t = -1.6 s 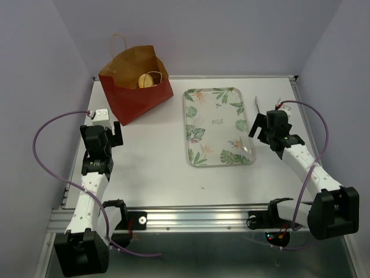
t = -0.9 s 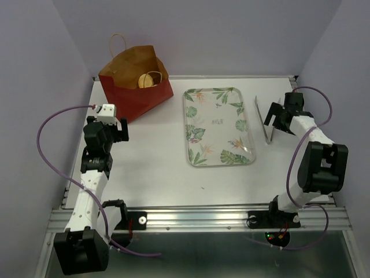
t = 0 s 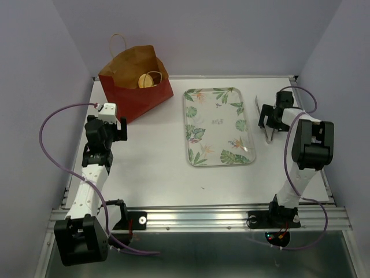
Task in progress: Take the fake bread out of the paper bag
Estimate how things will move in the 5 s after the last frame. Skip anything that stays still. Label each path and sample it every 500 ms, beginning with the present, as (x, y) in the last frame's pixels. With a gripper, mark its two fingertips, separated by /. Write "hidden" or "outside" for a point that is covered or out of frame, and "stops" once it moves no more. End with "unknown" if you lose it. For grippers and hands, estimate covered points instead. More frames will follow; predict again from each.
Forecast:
red paper bag: (136, 85) (136, 85) (136, 85) (136, 85) (136, 85) (136, 85) (136, 85) (138, 89) (142, 100) (155, 101) (167, 107)
metal tongs: (268, 119) (271, 114) (275, 108) (272, 105) (270, 103) (269, 103) (270, 104) (271, 104) (264, 104) (242, 95) (226, 102)
small pale round bun: (146, 82) (146, 82) (146, 82) (146, 82) (146, 82) (146, 82) (145, 82) (144, 84) (142, 91) (152, 93) (162, 102)
thick orange-crusted bread slice: hidden hidden hidden hidden hidden hidden hidden hidden (154, 97) (165, 100) (170, 106)
long baguette bread: hidden hidden hidden hidden hidden hidden hidden hidden (142, 103) (154, 107) (158, 111)
robot's left gripper: (101, 124)/(122, 126) (97, 124)/(119, 125) (95, 118)/(117, 120) (85, 97)/(109, 98) (87, 19)/(111, 26) (100, 48)/(120, 54) (105, 60)/(122, 66) (119, 72)/(119, 72) (138, 95)/(138, 95) (146, 90)/(146, 90) (154, 103)/(154, 103)
robot's right gripper: (262, 126)/(279, 130) (265, 124)/(276, 126) (273, 113)/(283, 115) (269, 110)/(279, 112) (266, 106)/(276, 107) (265, 107)/(276, 108) (266, 109)/(277, 111) (267, 108)/(277, 109) (261, 109)/(272, 110) (240, 100)/(250, 99) (221, 113)/(230, 108)

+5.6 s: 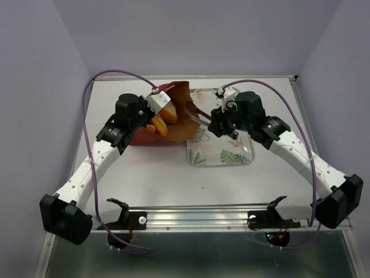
red paper bag: (166, 116) (166, 116) (167, 116) (168, 116) (168, 114) stops
metal tongs: (209, 120) (192, 121) (185, 113) (181, 111) (184, 110) (192, 109) (203, 106) (224, 102) (230, 117) (229, 118) (231, 115)
small pale round bun: (164, 108) (166, 107) (168, 104) (169, 105) (171, 102) (174, 98) (183, 92) (209, 86) (219, 106) (219, 109) (223, 105)
thick orange-crusted bread slice: (168, 114) (169, 113) (170, 113) (171, 114) (171, 111) (173, 108) (174, 106) (171, 105) (170, 106) stops
long baguette bread: (158, 123) (159, 122) (161, 122) (161, 122) (162, 120) (162, 116) (162, 113) (161, 113) (160, 114) stops
oval orange bread roll: (148, 127) (149, 126) (150, 126) (150, 126) (150, 124) (150, 120) (150, 117) (149, 117) (149, 119) (150, 122) (150, 123)
robot's left gripper: (150, 107)/(150, 107) (152, 109)/(152, 109) (154, 109)/(154, 109) (153, 108)/(153, 108) (152, 105)/(152, 105) (149, 94)/(149, 94) (147, 94)/(147, 94) (144, 97)/(144, 97) stops
robot's right gripper: (207, 128)/(214, 122) (191, 130)/(199, 125) (187, 117)/(195, 111) (179, 114)/(186, 107) (180, 117)/(184, 113) (185, 111)/(190, 107) (204, 109)/(210, 105) (229, 105)/(235, 104) (228, 125)/(234, 124) (226, 123)/(236, 122) (230, 120)/(241, 119)

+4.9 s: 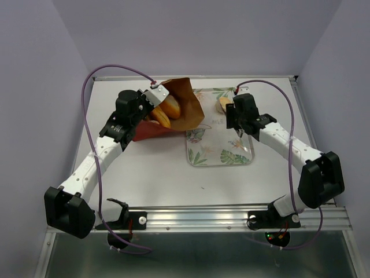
red paper bag: (168, 110) (168, 115) (168, 115) (166, 118) (166, 118) (165, 117) (165, 116) (164, 116) (163, 116) (161, 116) (164, 114)
metal tongs: (232, 117) (228, 105) (212, 114) (199, 120) (191, 117) (186, 115) (182, 116) (181, 116) (181, 115) (181, 112) (183, 110)
thick orange-crusted bread slice: (170, 107) (171, 111) (171, 112) (171, 114) (171, 114) (170, 114) (168, 114) stops
long baguette bread: (160, 115) (160, 121) (160, 122) (160, 124) (160, 124) (159, 124) (158, 124) (156, 124) (155, 124) (154, 123) (157, 122)
oval orange bread roll: (150, 122) (150, 127) (150, 128) (150, 130) (150, 131) (149, 130) (148, 130) (147, 129) (146, 129) (145, 128) (148, 128)
robot's left gripper: (145, 98)/(145, 98) (146, 104)/(146, 104) (148, 108)/(148, 108) (150, 111)/(150, 111) (151, 112)/(151, 112) (152, 113)/(152, 113) (152, 113)/(152, 113) (152, 113)/(152, 113) stops
robot's right gripper: (229, 121)/(240, 120) (228, 111)/(239, 108) (210, 127)/(218, 120) (200, 133)/(207, 126) (194, 123)/(201, 117) (189, 125)/(197, 119) (185, 126)/(192, 121) (184, 126)/(189, 122) (184, 125)/(189, 121) (183, 122)/(188, 118) (184, 115)/(188, 113)

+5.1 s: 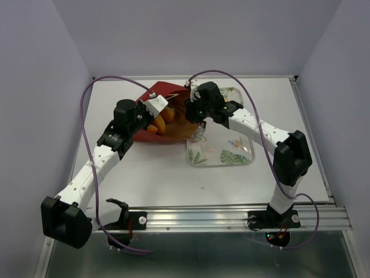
metal tongs: (183, 109) (181, 112) (180, 112) (176, 111) (178, 116) (179, 118) (178, 116) (177, 115) (176, 114) (177, 111) (180, 107)
robot's right gripper: (185, 117)/(189, 115) (184, 120)/(190, 117) (183, 122)/(191, 118) (179, 122)/(187, 118) (181, 128)/(190, 123) (181, 127)/(190, 122) (179, 125)/(187, 121) (180, 125)/(186, 122) (179, 126)/(185, 123) (180, 121)/(186, 118) (182, 115)/(188, 112)

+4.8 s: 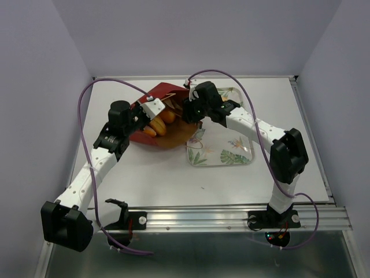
metal tongs: (179, 109) (183, 108) (191, 111) (205, 113) (221, 117) (231, 124) (232, 137) (232, 134) (231, 132) (231, 131) (232, 129)
thick orange-crusted bread slice: (166, 113) (168, 107) (172, 105) (182, 105) (203, 106) (219, 111) (223, 129) (223, 127) (225, 125) stops
long baguette bread: (156, 123) (162, 118) (165, 114) (165, 113) (166, 112) (166, 113) (168, 115) stops
oval orange bread roll: (148, 131) (150, 127) (151, 123) (151, 123) (151, 122) (152, 123) (154, 124) stops
robot's right gripper: (181, 118)/(187, 115) (184, 115)/(190, 112) (190, 119)/(196, 115) (205, 121)/(211, 117) (221, 120)/(230, 118) (230, 128)/(238, 127) (230, 142)/(237, 141) (230, 139)/(238, 139) (230, 137)/(239, 136) (229, 137)/(240, 136) (231, 134)/(242, 134)

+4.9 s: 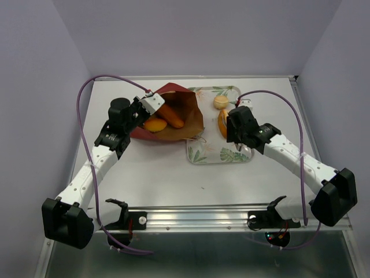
metal tongs: (232, 129) (231, 129) (230, 125) (230, 122) (229, 116) (220, 119) (207, 121) (190, 118) (184, 112) (180, 114) (179, 113)
robot's right gripper: (231, 135)/(242, 134) (230, 135)/(242, 134) (229, 132)/(241, 131) (229, 128)/(242, 127) (226, 120)/(238, 118) (220, 125)/(230, 118) (207, 130)/(215, 122) (193, 126)/(200, 120) (187, 120)/(195, 114) (184, 122)/(192, 117) (183, 122)/(191, 116)

